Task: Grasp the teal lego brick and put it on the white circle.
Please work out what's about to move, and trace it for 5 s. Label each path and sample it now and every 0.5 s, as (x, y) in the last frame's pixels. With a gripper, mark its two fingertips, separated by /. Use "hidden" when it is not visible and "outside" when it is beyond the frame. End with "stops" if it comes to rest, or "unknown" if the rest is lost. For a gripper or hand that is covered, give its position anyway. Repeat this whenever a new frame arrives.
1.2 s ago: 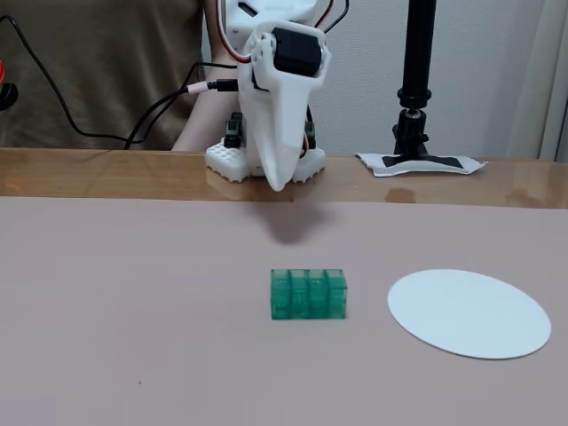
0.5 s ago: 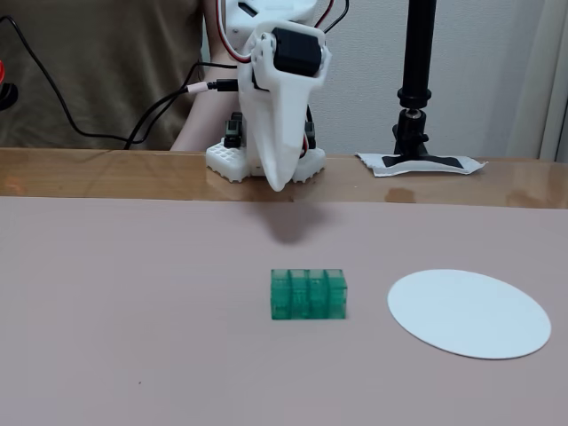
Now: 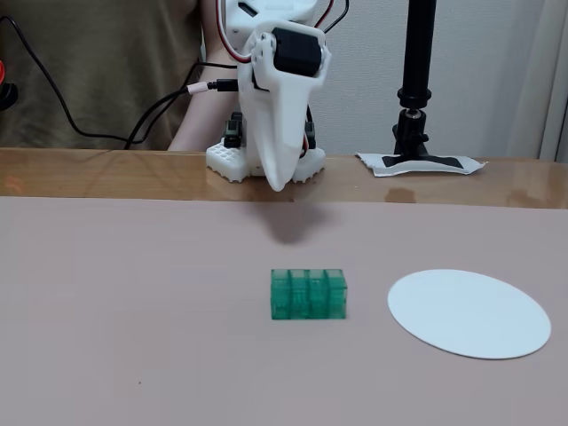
teal lego brick: (309, 294) (309, 294) (309, 294) (309, 294) (309, 294) (309, 294) (299, 285) (334, 212) (421, 158) (448, 259) (457, 278)
white robot gripper: (274, 186)/(278, 190) (274, 186)/(278, 190) (271, 185)/(274, 189) (274, 128)/(278, 131) (270, 185)/(294, 195) (278, 271)/(320, 302) (277, 282)/(308, 312) (316, 217)/(342, 235) (403, 169)/(437, 181) (429, 264)/(468, 285) (440, 258)/(524, 292)

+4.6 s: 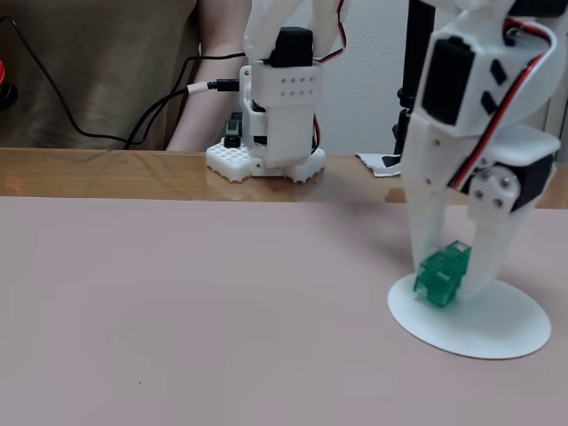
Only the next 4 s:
teal lego brick: (444, 274) (460, 279) stops
white robot gripper: (423, 278)/(463, 300) (445, 253)/(540, 290) (458, 56)/(470, 57) outside (277, 55)/(280, 58) (281, 100)/(290, 95) (277, 162)/(282, 164) (275, 184)/(279, 188) (275, 186)/(279, 190)

